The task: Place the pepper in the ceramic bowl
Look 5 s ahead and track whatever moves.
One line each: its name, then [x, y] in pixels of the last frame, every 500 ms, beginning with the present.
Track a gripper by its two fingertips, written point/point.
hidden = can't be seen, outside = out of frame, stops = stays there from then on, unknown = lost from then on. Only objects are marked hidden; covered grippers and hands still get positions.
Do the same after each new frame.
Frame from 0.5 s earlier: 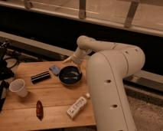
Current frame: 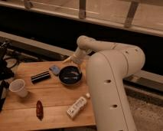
robot's right gripper: [64, 66]/[79, 73] [64, 66]/[79, 73] [64, 66]/[79, 73] [64, 66]/[79, 73] [61, 67]/[77, 74] [61, 67]/[76, 74] [59, 67]/[75, 74] [58, 68]/[74, 74] [57, 68]/[74, 74] [56, 69]/[73, 74] [56, 69]/[73, 74]

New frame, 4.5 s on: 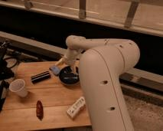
robot's right gripper: [56, 69]/[73, 74] [56, 69]/[73, 74] [55, 70]/[72, 75] [50, 80]/[69, 84] [47, 82]/[66, 86] [45, 84]/[64, 87] [42, 87]/[62, 89] [39, 90]/[59, 91] [36, 92]/[57, 93] [32, 97]/[54, 97] [31, 100]/[53, 100]

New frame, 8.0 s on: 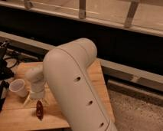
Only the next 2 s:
robot's right gripper: [27, 107]/[48, 105] [25, 111]/[47, 108] [30, 112]/[42, 110] [30, 111]/[43, 110] [27, 112]/[47, 110]

